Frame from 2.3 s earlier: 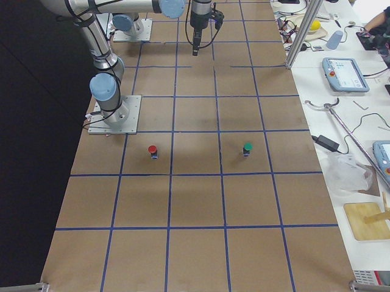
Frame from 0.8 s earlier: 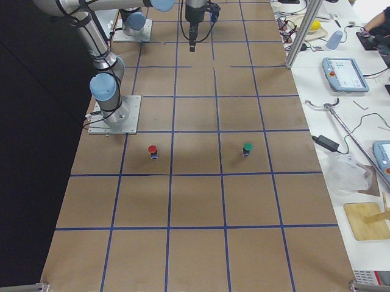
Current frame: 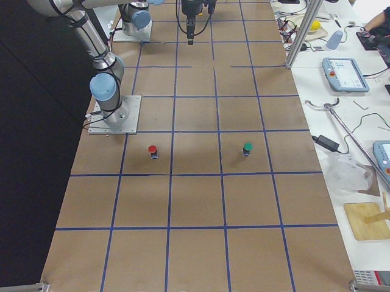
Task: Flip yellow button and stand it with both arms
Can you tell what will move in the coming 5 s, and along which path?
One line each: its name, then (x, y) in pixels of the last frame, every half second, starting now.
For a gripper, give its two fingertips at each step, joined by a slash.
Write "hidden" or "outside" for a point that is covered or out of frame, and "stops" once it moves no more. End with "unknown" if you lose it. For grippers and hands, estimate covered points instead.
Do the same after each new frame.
robot's left gripper: (200, 2)/(205, 8) (199, 6)/(203, 10) (197, 6)/(201, 10) (199, 8)/(201, 10) (202, 14)/(204, 15) (206, 24)/(210, 23) (205, 25)/(210, 23) (201, 21)/(207, 18) (203, 15)/(209, 12) (207, 15)/(212, 12) (207, 15)/(212, 11)
robot's right gripper: (192, 33)/(191, 45) (192, 34)/(190, 46) (195, 37)/(194, 49) (197, 32)/(192, 45) (201, 23)/(191, 36) (207, 21)/(195, 33) (213, 22)/(200, 33) (220, 20)/(205, 30) (218, 21)/(202, 30) (217, 17)/(200, 25) (217, 15)/(200, 22)

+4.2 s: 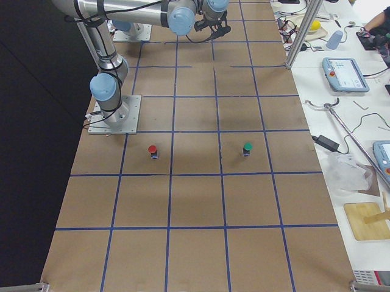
yellow push button: hidden hidden hidden hidden hidden hidden (212, 45) (211, 64) (210, 90) (208, 115) (206, 132)
robot's left gripper: (205, 15)/(211, 11) (207, 15)/(212, 11) (207, 15)/(212, 11) (207, 14)/(212, 11) (205, 15)/(214, 9) (205, 14)/(220, 4) (215, 12)/(229, 4) (208, 10)/(221, 9) outside outside outside
robot's right gripper: (217, 20)/(200, 28) (217, 16)/(200, 24) (215, 15)/(201, 22) (212, 18)/(204, 21) (212, 18)/(205, 21) (213, 20)/(206, 23) (215, 38)/(209, 44) (208, 63)/(205, 69) (208, 90)/(209, 97) (207, 118)/(211, 123) (201, 130)/(207, 134)

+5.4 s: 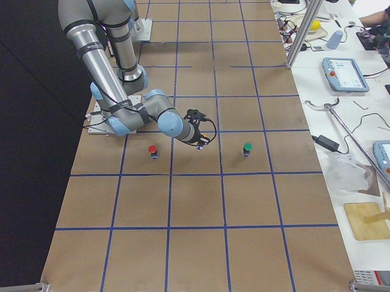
robot's right gripper: (200, 137)/(206, 140) (200, 143)/(207, 145) (201, 144)/(208, 147) (200, 145)/(207, 148) (195, 142)/(209, 151) (195, 142)/(207, 155) (194, 119)/(199, 136) (197, 92)/(195, 108) (199, 60)/(191, 73) (190, 44)/(184, 55) (190, 41)/(184, 52)

